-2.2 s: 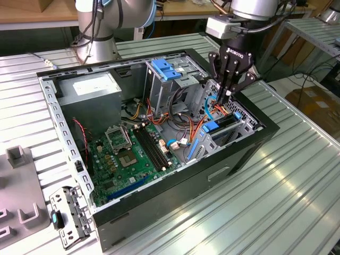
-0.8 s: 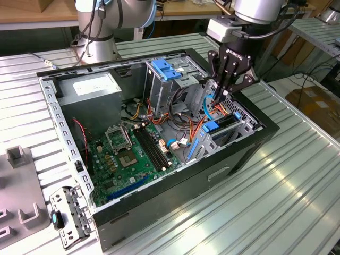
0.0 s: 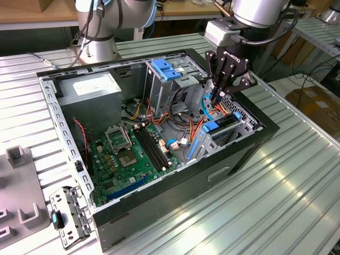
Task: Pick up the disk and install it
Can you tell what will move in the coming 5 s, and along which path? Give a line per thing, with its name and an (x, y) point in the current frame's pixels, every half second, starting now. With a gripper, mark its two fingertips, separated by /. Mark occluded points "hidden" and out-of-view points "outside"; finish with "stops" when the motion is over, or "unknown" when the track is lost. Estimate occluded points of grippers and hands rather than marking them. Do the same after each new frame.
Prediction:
gripper: (216, 99)/(218, 100) (218, 101)/(220, 103) (221, 104)/(223, 106) (223, 104)/(224, 106) (223, 106)/(225, 108) (224, 107)/(226, 109) (225, 109)/(227, 111) stops

